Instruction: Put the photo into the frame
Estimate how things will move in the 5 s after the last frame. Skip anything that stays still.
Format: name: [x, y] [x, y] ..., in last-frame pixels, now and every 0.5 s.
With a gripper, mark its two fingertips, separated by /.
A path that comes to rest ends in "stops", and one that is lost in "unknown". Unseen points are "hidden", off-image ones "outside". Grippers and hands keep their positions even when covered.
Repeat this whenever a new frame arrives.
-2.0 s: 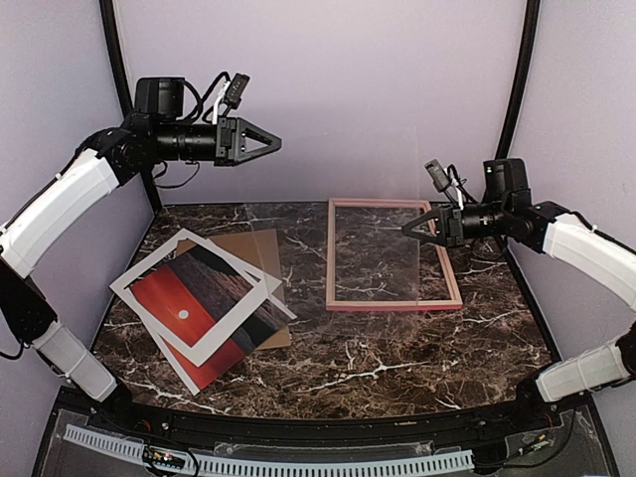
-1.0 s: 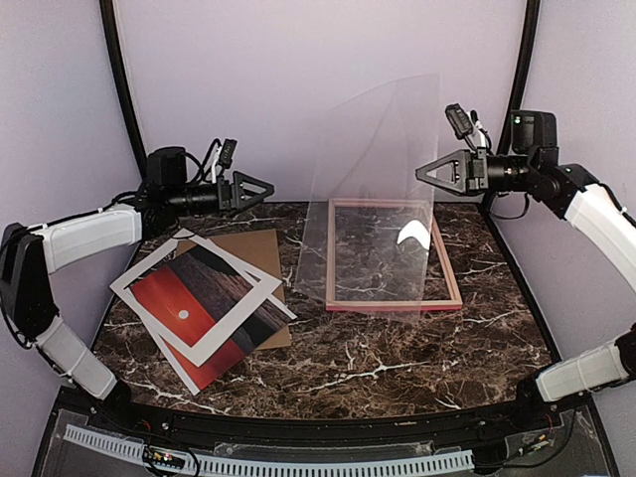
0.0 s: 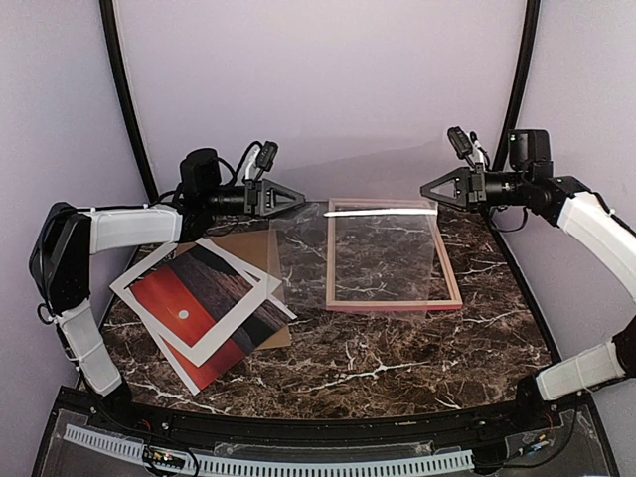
clear acrylic sheet: [356, 226] [357, 222] [354, 219] [334, 219] [319, 219] [312, 216] [307, 214] [309, 215] [311, 216] [312, 216] [324, 219]
pink wooden picture frame: [386, 249] [386, 249] [386, 249] [386, 249] [385, 250] [384, 253] [384, 258] [384, 262] [384, 263] [383, 277] [372, 293]
robot's left gripper: [304, 203]/[302, 200] [303, 205]/[302, 204] [302, 208]/[302, 208] [285, 192]/[285, 192] [276, 181]/[276, 181] [276, 181]/[276, 181] [276, 182]/[276, 182] [276, 182]/[276, 182] [278, 185]/[278, 185] [281, 186]/[281, 185] [291, 186]/[291, 186]
robot's right gripper: [422, 192]/[422, 192] [423, 200]/[423, 200] [425, 205]/[425, 205] [440, 236]/[461, 245] [448, 267]/[462, 269] [446, 270]/[460, 272] [445, 281]/[457, 283] [443, 278]/[459, 281] [443, 290]/[451, 290] [450, 305]/[454, 305] [442, 325]/[446, 325]

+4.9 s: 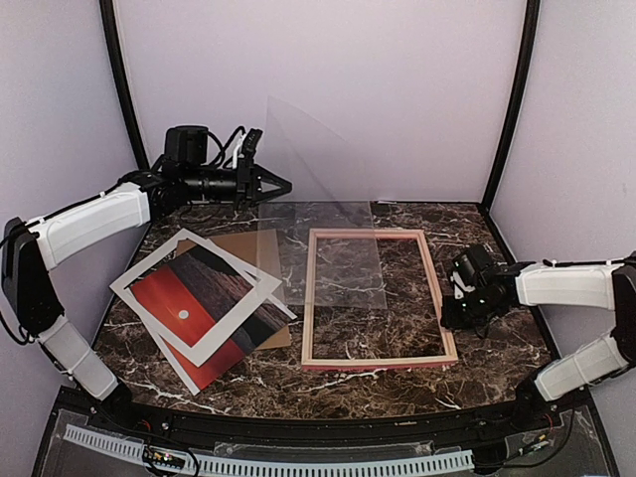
clear acrylic sheet: [322, 219] [329, 221] [368, 244] [381, 276] [375, 289] [372, 292] stops
robot's left gripper: [290, 188]/[290, 188] [299, 189]/[299, 189] [347, 210]/[347, 210] [356, 252]/[357, 252] [339, 270]/[339, 270] [337, 276]/[337, 276] stops
robot's right gripper: [443, 322]/[447, 322] [434, 324]/[453, 326] [469, 276]/[491, 282] [471, 276]/[500, 283] [462, 281]/[495, 287] [459, 282]/[492, 289] [458, 281]/[490, 288] [457, 283]/[489, 289] stops

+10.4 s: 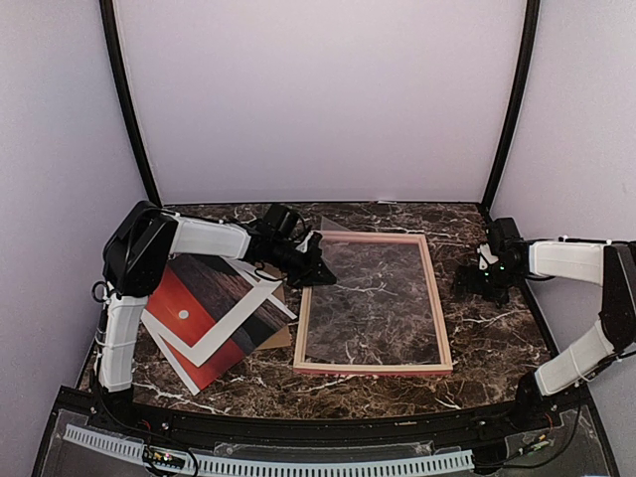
robot's left gripper: [334, 282]/[334, 282] [334, 280]/[335, 280] [335, 282]/[336, 281] [336, 284]/[338, 283] [334, 286]/[339, 282] [325, 291]/[341, 282] [309, 270]/[328, 264] [290, 265]/[310, 261] [296, 275]/[314, 274] [293, 306]/[310, 308] [294, 315]/[309, 319]
robot's right gripper: [452, 290]/[484, 297] [452, 290]/[484, 297] [439, 285]/[470, 292] [389, 278]/[417, 283] [371, 289]/[396, 295] [371, 291]/[396, 297] [371, 291]/[396, 297] [378, 288]/[405, 293] [409, 280]/[440, 284] [415, 303]/[444, 305] [415, 306]/[444, 309]

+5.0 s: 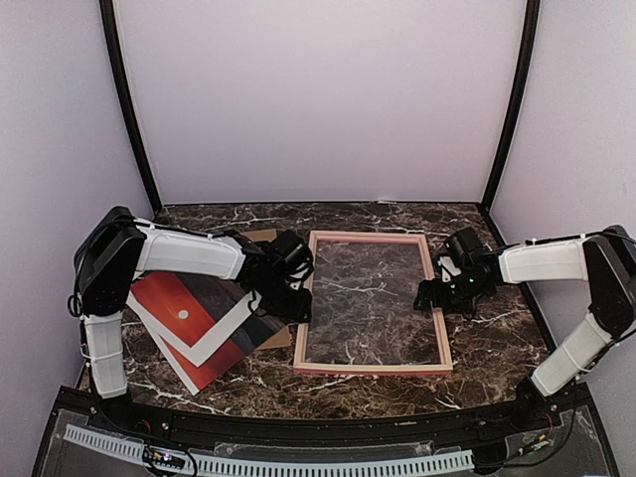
clear acrylic sheet: [371, 296] [370, 298] [373, 299] [379, 298] [379, 298] [379, 298] [379, 298] [379, 298] [379, 298] [380, 298] [389, 296]
pink wooden picture frame: [371, 296] [370, 298] [373, 299] [379, 298] [379, 298] [379, 298] [379, 298] [379, 298] [379, 298] [380, 298] [389, 296]
robot's left gripper: [294, 316]/[309, 320] [294, 321]/[309, 326] [301, 331]/[316, 338] [312, 333]/[332, 342] [311, 296]/[336, 308] [306, 277]/[331, 287] [303, 284]/[326, 296] [300, 287]/[322, 301] [301, 271]/[325, 285] [268, 255]/[295, 266] [210, 263]/[237, 268]
robot's right gripper: [415, 306]/[444, 309] [418, 306]/[443, 308] [427, 304]/[446, 303] [432, 300]/[457, 298] [436, 302]/[462, 302] [439, 319]/[463, 321] [440, 319]/[465, 321] [442, 316]/[469, 320] [443, 326]/[465, 328] [447, 304]/[461, 305] [457, 297]/[467, 298]

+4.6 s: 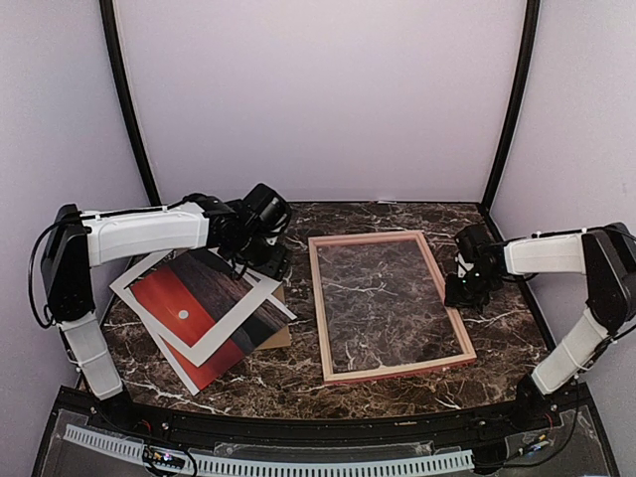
clear acrylic sheet: [381, 298] [392, 295] stops
pink wooden picture frame: [381, 298] [392, 295] stops
white mat border: [194, 288] [194, 288] [194, 288] [194, 288] [194, 288] [194, 288] [198, 286] [207, 282] [207, 282] [208, 282] [230, 286]
red sunset photo: [205, 307] [205, 307] [205, 307] [205, 307] [205, 307] [205, 307] [205, 307] [205, 307] [205, 307] [206, 307] [234, 314]
brown backing board: [230, 289] [230, 289] [230, 289] [230, 289] [230, 289] [230, 289] [230, 289] [230, 289] [230, 289] [231, 289] [260, 296]
robot's left gripper: [258, 258]/[285, 268] [197, 269]/[226, 272] [152, 282]/[182, 267] [117, 281]/[142, 262] [116, 297]/[137, 280] [111, 296]/[133, 280] [118, 290]/[136, 276] [125, 273]/[133, 267] [126, 267]/[136, 257] [150, 270]/[163, 259] [191, 271]/[205, 263]
robot's right gripper: [447, 302]/[460, 303] [460, 296]/[472, 298] [418, 261]/[443, 262] [355, 278]/[379, 274] [345, 284]/[367, 279] [344, 286]/[366, 280] [344, 286]/[366, 280] [345, 288]/[368, 283] [343, 289]/[366, 285] [320, 284]/[344, 278] [320, 290]/[344, 283]

